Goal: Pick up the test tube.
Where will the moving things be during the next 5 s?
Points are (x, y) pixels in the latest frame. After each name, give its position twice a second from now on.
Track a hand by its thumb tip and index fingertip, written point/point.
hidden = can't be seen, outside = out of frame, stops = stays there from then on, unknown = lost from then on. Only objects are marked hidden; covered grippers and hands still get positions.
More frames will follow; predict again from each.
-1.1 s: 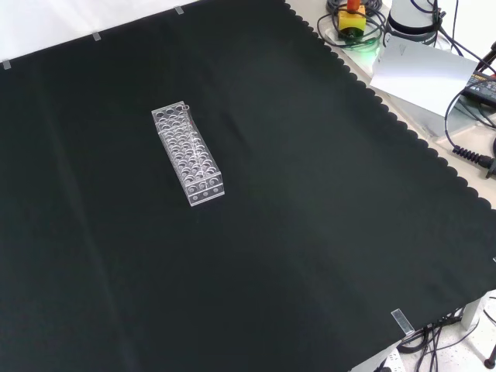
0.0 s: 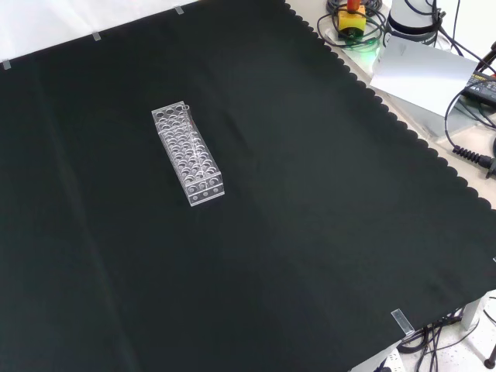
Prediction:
white and black robot hand: outside outside (215, 21)/(147, 13) (204, 60)/(138, 49) (208, 90)/(147, 84) (211, 108)/(154, 105) (208, 117)/(156, 117) (203, 122)/(158, 121) (200, 125)/(166, 124) (196, 127)/(173, 124) (193, 127)/(179, 123)

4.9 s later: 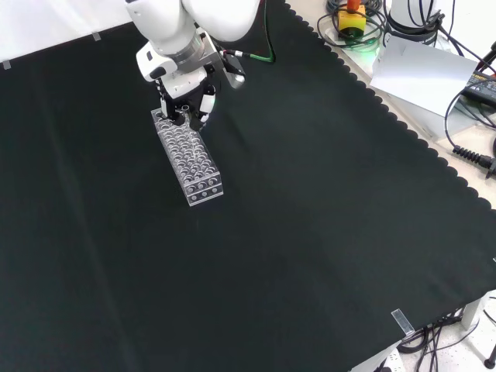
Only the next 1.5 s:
clear test tube: (191, 133) (187, 131) (187, 123) (187, 115)
white and black robot hand: (195, 128)/(180, 123) (189, 126)/(175, 121) (190, 118)/(176, 113) (190, 110)/(176, 105)

